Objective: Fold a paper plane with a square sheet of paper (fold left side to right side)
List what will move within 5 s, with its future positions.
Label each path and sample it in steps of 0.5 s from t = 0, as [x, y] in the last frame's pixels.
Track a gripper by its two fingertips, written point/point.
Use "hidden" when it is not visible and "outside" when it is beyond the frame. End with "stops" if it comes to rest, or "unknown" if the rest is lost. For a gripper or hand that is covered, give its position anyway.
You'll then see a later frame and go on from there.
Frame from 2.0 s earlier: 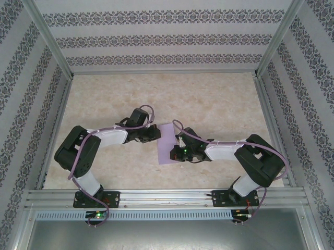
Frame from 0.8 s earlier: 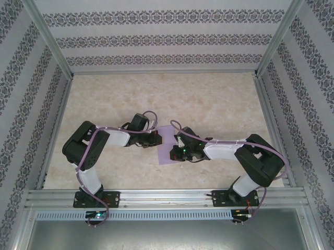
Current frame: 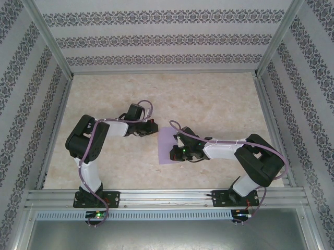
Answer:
robot's left gripper: [158, 130]/[158, 130] [157, 125]/[157, 125] [160, 132]/[160, 132] [161, 136]/[161, 136] [161, 134]/[161, 134] [159, 126]/[159, 126] [156, 119]/[156, 119] [163, 139]/[163, 139] stops
robot's right gripper: [172, 158]/[172, 158] [171, 158]/[171, 158] [172, 158]/[172, 158] [173, 158]/[173, 158] [172, 158]/[172, 158] [172, 158]/[172, 158] [172, 157]/[172, 157] [173, 158]/[173, 158] [172, 157]/[173, 157] [178, 155]/[183, 157] [178, 159]/[183, 161]

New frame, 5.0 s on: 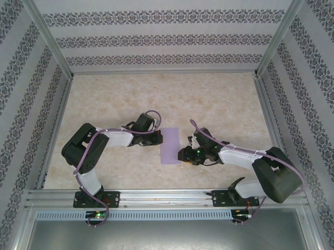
robot's left gripper: [162, 141]/[162, 141] [162, 141]/[162, 141] [162, 141]/[162, 141] [162, 141]/[162, 141] [162, 141]/[162, 141] [162, 141]/[162, 141] [159, 131]/[162, 132] [164, 147]/[169, 150] [172, 157]/[180, 165] [173, 152]/[180, 159] [178, 155]/[178, 156]
robot's right gripper: [178, 159]/[183, 161] [177, 160]/[182, 162] [174, 156]/[179, 158] [175, 153]/[180, 155] [175, 149]/[179, 151] [177, 147]/[178, 148] [177, 147]/[177, 147] stops

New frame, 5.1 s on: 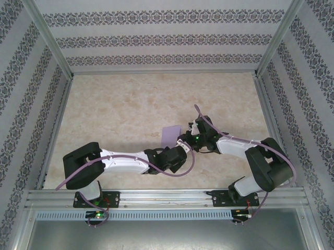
robot's left gripper: [178, 156]/[178, 156] [178, 152]/[178, 152] [176, 149]/[176, 149] [177, 147]/[178, 147] [176, 148]/[176, 148] [174, 149]/[174, 149] [172, 147]/[172, 147] [169, 147]/[169, 147] [166, 146]/[166, 146] stops
robot's right gripper: [176, 143]/[178, 145] [187, 137]/[192, 140] [188, 144]/[193, 146] [183, 153]/[183, 153] [177, 158]/[177, 158] stops

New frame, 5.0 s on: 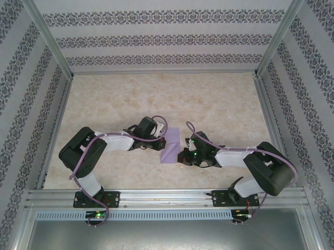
robot's left gripper: [165, 144]/[165, 145] [164, 144]/[165, 144] [164, 145]/[164, 145] [164, 145]/[164, 145] [164, 145]/[164, 145] [164, 145]/[164, 145] [164, 145]/[164, 145] [164, 145]/[164, 145] [164, 145]/[164, 145] [164, 145]/[164, 145] [162, 135]/[163, 135]
robot's right gripper: [177, 161]/[177, 161] [177, 161]/[177, 161] [177, 161]/[177, 161] [175, 156]/[175, 156] [168, 150]/[168, 150] [168, 152]/[168, 152] [170, 153]/[170, 153] [171, 154]/[171, 154] [167, 148]/[167, 148] [169, 152]/[169, 152] [169, 152]/[169, 152]

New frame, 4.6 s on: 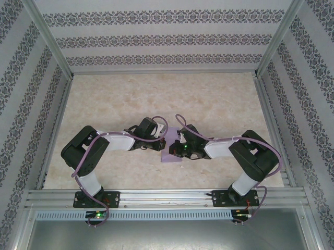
robot's left gripper: [164, 145]/[164, 145] [162, 134]/[163, 134] [165, 152]/[165, 152] [168, 157]/[168, 157] [166, 160]/[166, 160] stops

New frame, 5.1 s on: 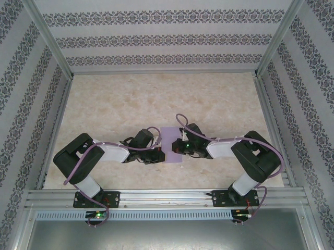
robot's left gripper: [165, 160]/[165, 160] [165, 160]/[165, 160] [165, 160]/[166, 160] [166, 160]/[166, 160] [168, 156]/[168, 156] [171, 154]/[171, 154] [170, 155]/[170, 155] [166, 159]/[166, 159] [172, 152]/[172, 152] [167, 147]/[167, 147] [167, 153]/[167, 153]
robot's right gripper: [173, 148]/[173, 148] [180, 142]/[180, 142] [178, 141]/[178, 141] [172, 148]/[172, 148] [172, 147]/[172, 147] [172, 147]/[172, 147] [172, 147]/[172, 147] [173, 147]/[173, 147] [176, 146]/[176, 146] [178, 147]/[178, 147] [175, 149]/[175, 149]

